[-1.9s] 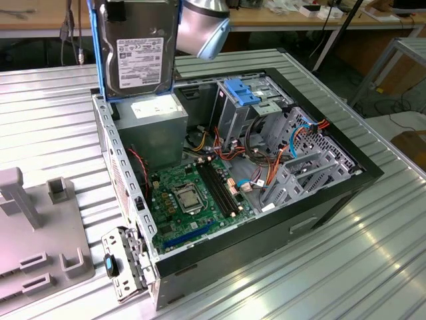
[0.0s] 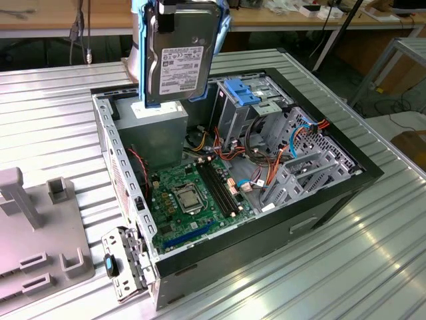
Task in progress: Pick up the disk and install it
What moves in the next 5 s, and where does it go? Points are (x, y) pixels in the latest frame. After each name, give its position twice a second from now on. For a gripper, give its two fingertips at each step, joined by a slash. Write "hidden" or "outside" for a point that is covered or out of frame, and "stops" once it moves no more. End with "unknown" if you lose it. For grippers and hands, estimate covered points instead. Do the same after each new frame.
hard disk in blue caddy: (182, 53) (187, 61) (192, 68) (202, 73) (208, 76) (213, 76) (214, 77) (214, 77) (214, 77) (221, 78) (231, 81)
gripper: (160, 23)/(168, 33) (165, 30)/(174, 41) (171, 37)/(179, 49) (176, 44)/(186, 56) (193, 46)/(203, 57) (195, 46)/(204, 57) (195, 46)/(205, 57) (195, 46)/(205, 57) (195, 46)/(205, 57) (196, 46)/(206, 57) (217, 46)/(228, 56)

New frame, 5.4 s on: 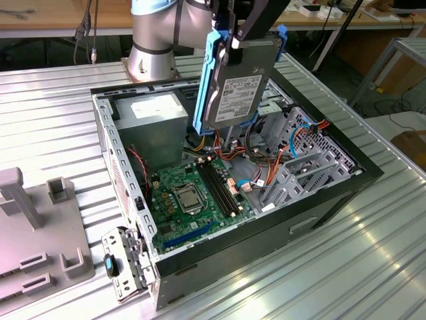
hard disk in blue caddy: (240, 83) (251, 91) (262, 99) (273, 107) (284, 111) (294, 114) (304, 116) (314, 118) (321, 120) (327, 122) (331, 125)
gripper: (223, 52)/(233, 63) (231, 62)/(242, 74) (242, 76)/(254, 88) (256, 80)/(269, 92) (275, 79)/(288, 91) (291, 78)/(304, 90) (303, 83)/(316, 95) (312, 91)/(325, 102) (321, 92)/(334, 104) (328, 95)/(341, 106) (330, 98)/(344, 109)

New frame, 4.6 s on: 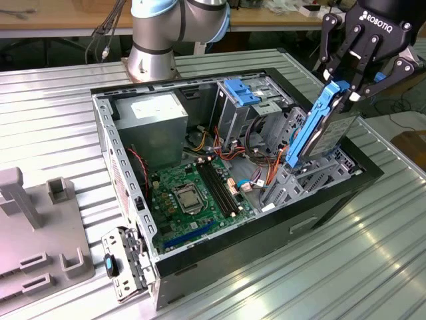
hard disk in blue caddy: (329, 123) (331, 125) (330, 128) (329, 129) (329, 131) (327, 133) (326, 135) (324, 138) (323, 140) (321, 143) (320, 145)
gripper: (328, 96)/(342, 107) (330, 98)/(343, 109) (329, 101)/(342, 112) (329, 102)/(342, 114) (328, 104)/(341, 116) (327, 106)/(340, 118) (326, 109)/(339, 120) (325, 111)/(338, 123) (324, 114)/(337, 126) (323, 117)/(335, 129) (322, 120)/(334, 131)

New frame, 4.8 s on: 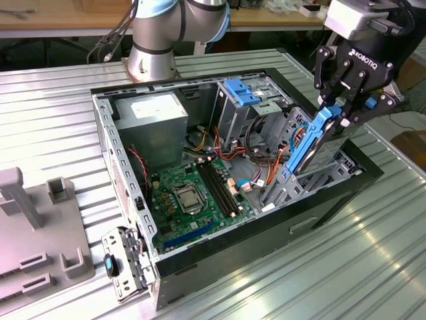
hard disk in blue caddy: (320, 144) (319, 147) (317, 150) (315, 152) (314, 155) (312, 158) (311, 160) (309, 162) stops
gripper: (323, 119)/(335, 130) (322, 122)/(334, 133) (320, 126)/(332, 138) (320, 130)/(331, 141) (318, 133)/(330, 145) (317, 136)/(329, 148) (316, 139)/(327, 151) (315, 142)/(326, 154) stops

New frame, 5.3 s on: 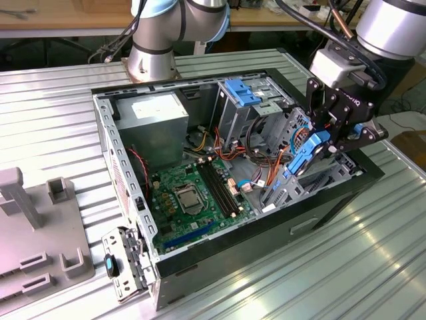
hard disk in blue caddy: (309, 163) (308, 165) (306, 167) (305, 169) (304, 171) (303, 173) (302, 175) stops
gripper: (314, 144)/(325, 155) (313, 145)/(324, 157) (312, 147)/(323, 159) (311, 149)/(321, 161) (309, 151)/(320, 163) (308, 153)/(319, 164) (307, 155)/(317, 166) (306, 157)/(316, 168) (306, 157)/(316, 168) (305, 155)/(318, 170) (309, 150)/(322, 164)

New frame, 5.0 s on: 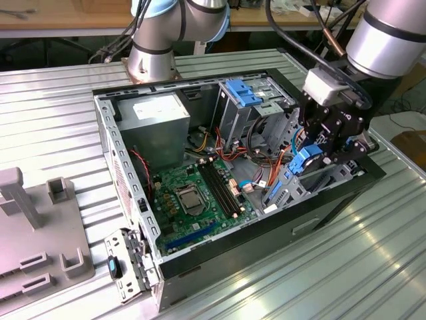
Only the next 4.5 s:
gripper: (309, 150)/(322, 164) (312, 146)/(325, 160) (314, 142)/(329, 156) (315, 141)/(329, 156) (324, 143)/(332, 151) (333, 145)/(333, 145) (338, 142)/(338, 142) stops

